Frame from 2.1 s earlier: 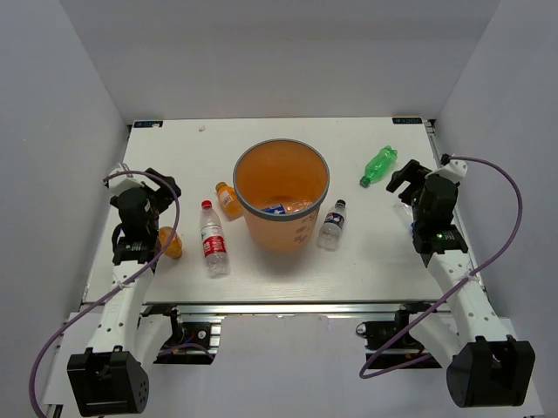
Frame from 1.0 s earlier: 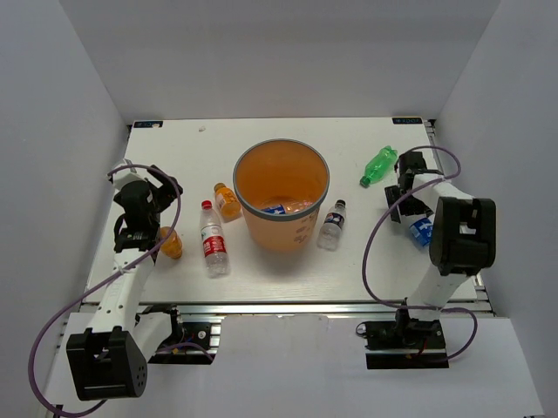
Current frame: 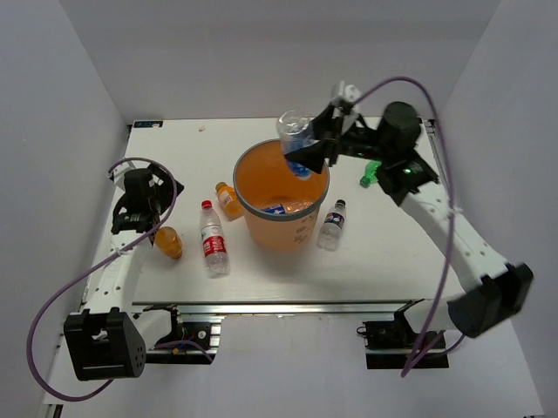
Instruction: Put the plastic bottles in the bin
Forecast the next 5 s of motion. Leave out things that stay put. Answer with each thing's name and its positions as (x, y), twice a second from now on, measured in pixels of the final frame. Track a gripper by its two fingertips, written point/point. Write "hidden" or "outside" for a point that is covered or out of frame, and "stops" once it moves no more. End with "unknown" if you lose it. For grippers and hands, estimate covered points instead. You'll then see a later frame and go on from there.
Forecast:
clear bottle with blue label: (296, 146) (281, 208) (294, 207) stops
small orange juice bottle: (168, 241) (168, 241) (168, 241) (169, 232) (189, 180) (279, 157) (268, 194) (279, 195) stops
green plastic bottle: (378, 166) (378, 166) (378, 166) (378, 166) (378, 166) (378, 166) (378, 166) (378, 166) (380, 158) (363, 158) (286, 195)
robot's left gripper: (156, 204)/(175, 183) (145, 233)/(165, 210) (155, 247)/(175, 224) (157, 248)/(172, 230) (173, 168)/(186, 151) (266, 155)/(286, 153) (217, 145)/(247, 136) (167, 183)/(192, 167) (170, 196)/(194, 180) (172, 199)/(197, 184) (175, 203)/(199, 188)
robot's right gripper: (285, 154)/(290, 133) (277, 157)/(290, 136) (336, 146)/(357, 128) (357, 153)/(381, 143) (371, 147)/(398, 142) (380, 147)/(408, 147) (387, 147)/(413, 153) (381, 147)/(404, 157) (375, 152)/(390, 161) (364, 99)/(383, 103) (267, 152)/(288, 137)

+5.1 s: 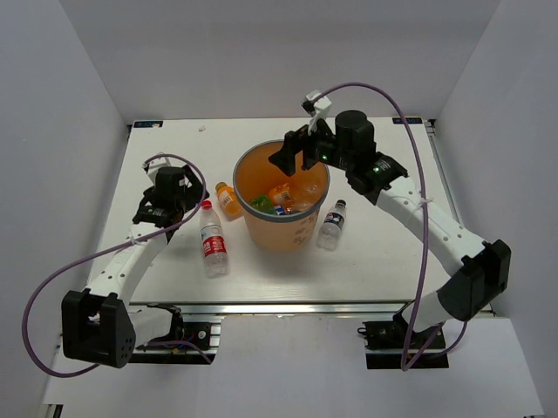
clear bottle with red label and cap: (214, 240) (214, 240) (210, 228) (206, 160) (251, 148) (265, 179) (265, 179) (265, 179) (266, 179) (270, 178) (275, 179)
clear bottle with black cap: (332, 226) (332, 226) (332, 226) (332, 226) (332, 226) (332, 226) (339, 219) (342, 195) (319, 173) (280, 204) (280, 204)
robot's left gripper: (176, 204)/(201, 189) (195, 229)/(218, 216) (206, 238)/(218, 232) (190, 160)/(202, 152) (274, 149)/(299, 148) (241, 132)/(270, 130) (181, 183)/(205, 168) (186, 190)/(209, 175) (198, 197)/(220, 184) (211, 201)/(232, 188) (221, 201)/(237, 190)
robot's right gripper: (269, 157)/(290, 142) (363, 129)/(394, 129) (368, 174)/(391, 184) (365, 185)/(386, 195) (350, 192)/(369, 200) (335, 202)/(356, 210) (329, 213)/(344, 219) (350, 181)/(366, 185) (301, 158)/(320, 148) (324, 159)/(347, 152) (358, 175)/(378, 181)

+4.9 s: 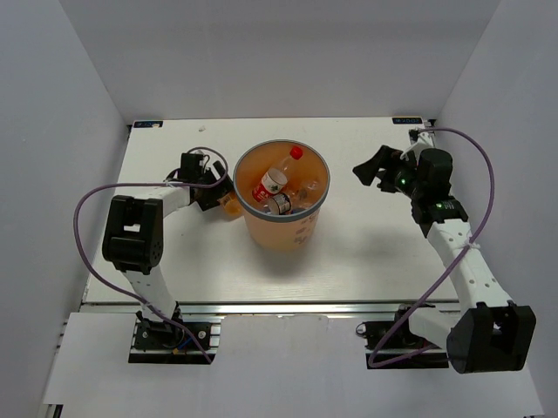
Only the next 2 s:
small orange juice bottle: (228, 201) (218, 180) (219, 151) (267, 200) (269, 206)
robot's left gripper: (220, 202)/(238, 190) (209, 181)/(224, 171) (214, 134)/(231, 129) (223, 157)/(249, 152) (158, 193)/(181, 175)
robot's right gripper: (355, 168)/(376, 172) (360, 184)/(376, 193) (360, 183)/(375, 191) (364, 184)/(379, 192) (387, 175)/(408, 186)

